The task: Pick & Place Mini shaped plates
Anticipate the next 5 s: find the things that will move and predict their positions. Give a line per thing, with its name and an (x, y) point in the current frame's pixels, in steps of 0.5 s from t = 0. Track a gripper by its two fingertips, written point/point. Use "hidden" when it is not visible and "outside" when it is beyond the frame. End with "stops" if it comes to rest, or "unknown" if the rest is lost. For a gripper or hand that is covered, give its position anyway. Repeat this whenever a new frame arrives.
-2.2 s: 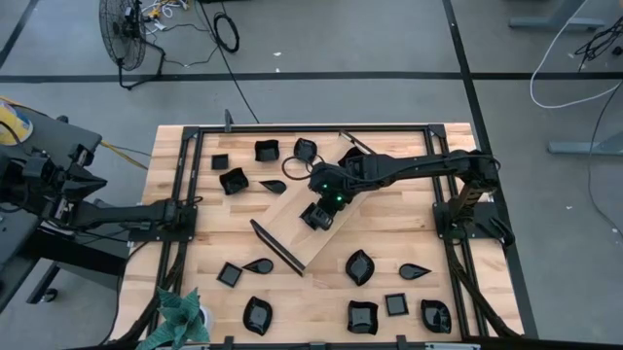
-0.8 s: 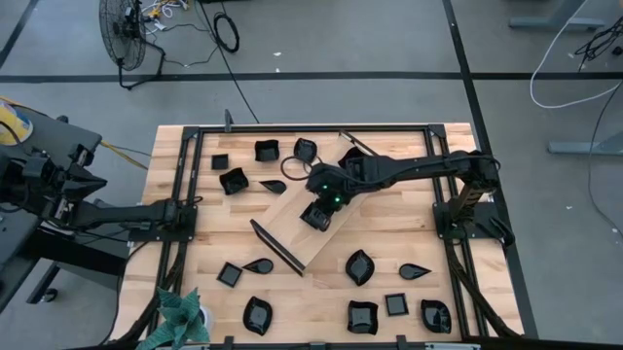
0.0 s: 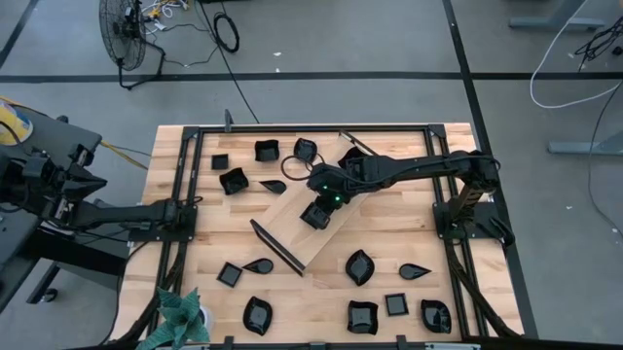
robot's right gripper: (313, 208)/(313, 208) (314, 208)/(314, 208) (315, 207)/(315, 207) (316, 206)/(316, 206) (317, 205)/(317, 205) (314, 202)/(314, 202) (313, 207)/(313, 207) (315, 206)/(315, 206) (314, 204)/(314, 204) (318, 211)/(318, 211) (338, 224)/(338, 224)

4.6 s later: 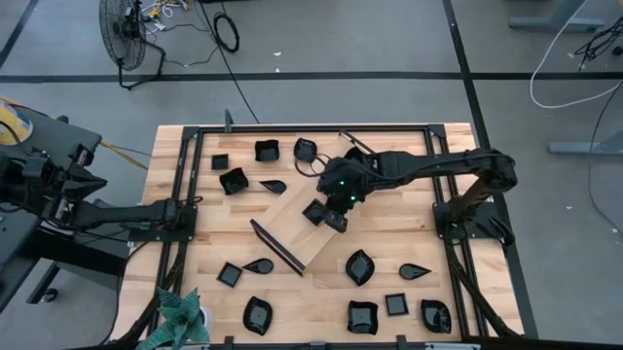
black teardrop mini plate: (414, 271) (414, 271) (414, 271) (414, 271) (414, 271) (414, 271) (414, 273) (412, 276) (409, 278) (400, 281) (374, 276)
robot's right gripper: (320, 213)/(320, 213) (344, 228)/(344, 228) (383, 247)/(383, 247) (409, 262)/(409, 259) (418, 273)/(418, 262) (418, 271)/(419, 261) (418, 272)/(419, 264) (416, 271)/(417, 270) (416, 272)/(416, 272) (405, 279)/(405, 279) (383, 279)/(383, 279)

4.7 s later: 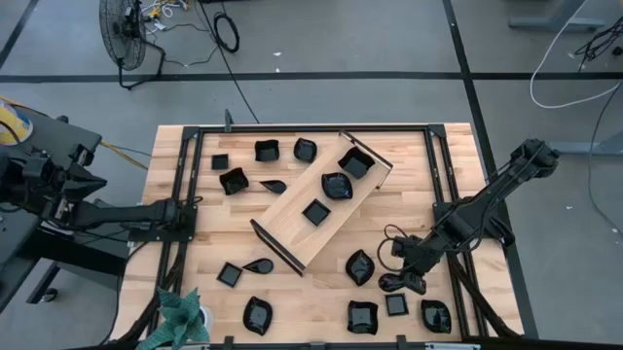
black teardrop mini plate: (393, 282) (361, 273) (330, 263) (307, 249) (298, 237) stops
robot's right gripper: (398, 280)/(398, 280) (371, 280)/(371, 280) (337, 268)/(337, 268) (311, 250)/(311, 250) (302, 237)/(302, 237) (301, 239)/(301, 239) (300, 237)/(300, 237) (299, 238)/(299, 238) (299, 238)/(299, 238) (297, 238)/(301, 238) (302, 232)/(308, 231)

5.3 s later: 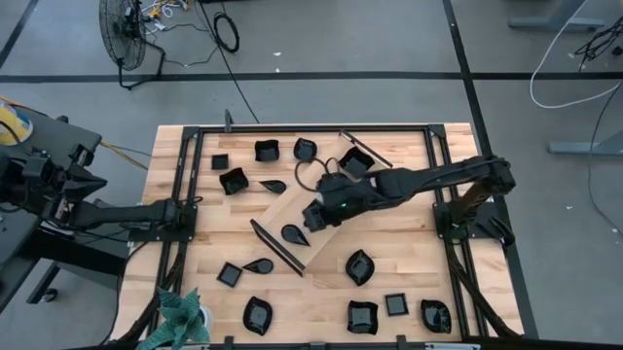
robot's right gripper: (304, 224)/(310, 221) (327, 213)/(333, 209) (354, 215)/(358, 210) (369, 238)/(372, 231) (385, 258)/(389, 252) (376, 269)/(381, 265) (371, 272)/(376, 269) (366, 270)/(372, 267) stops

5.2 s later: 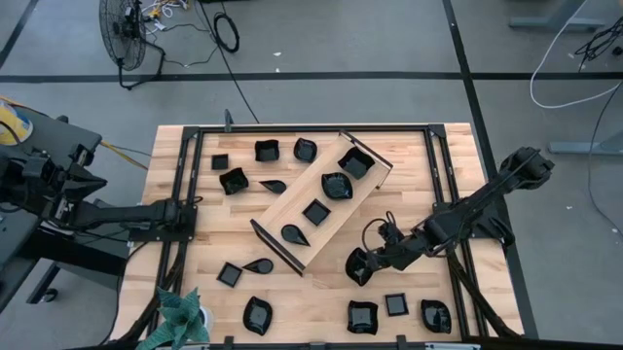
black leaf-shaped mini plate: (359, 266) (368, 262) (377, 245) (369, 227) (362, 208) (354, 193) (346, 182) (340, 177) (340, 180) stops
robot's right gripper: (370, 263)/(370, 263) (379, 255)/(379, 255) (386, 234)/(386, 234) (385, 221)/(385, 221) (381, 201)/(381, 201) (356, 173)/(356, 173) (347, 164)/(347, 164) (349, 170)/(349, 170) (347, 167)/(347, 167) (343, 171)/(343, 171) (342, 171)/(342, 171)

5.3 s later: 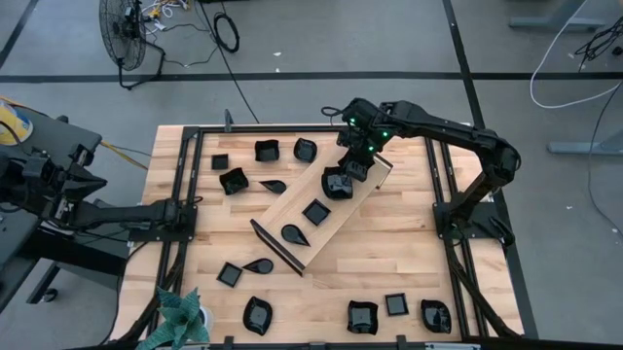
robot's right gripper: (343, 169)/(343, 169) (343, 170)/(343, 169) (343, 171)/(344, 168) (342, 173)/(344, 166) (343, 174)/(346, 164) (355, 194)/(354, 182) (372, 219)/(371, 206) (373, 252)/(370, 238) (372, 284)/(365, 269) (369, 311)/(363, 296) (364, 315)/(359, 300)

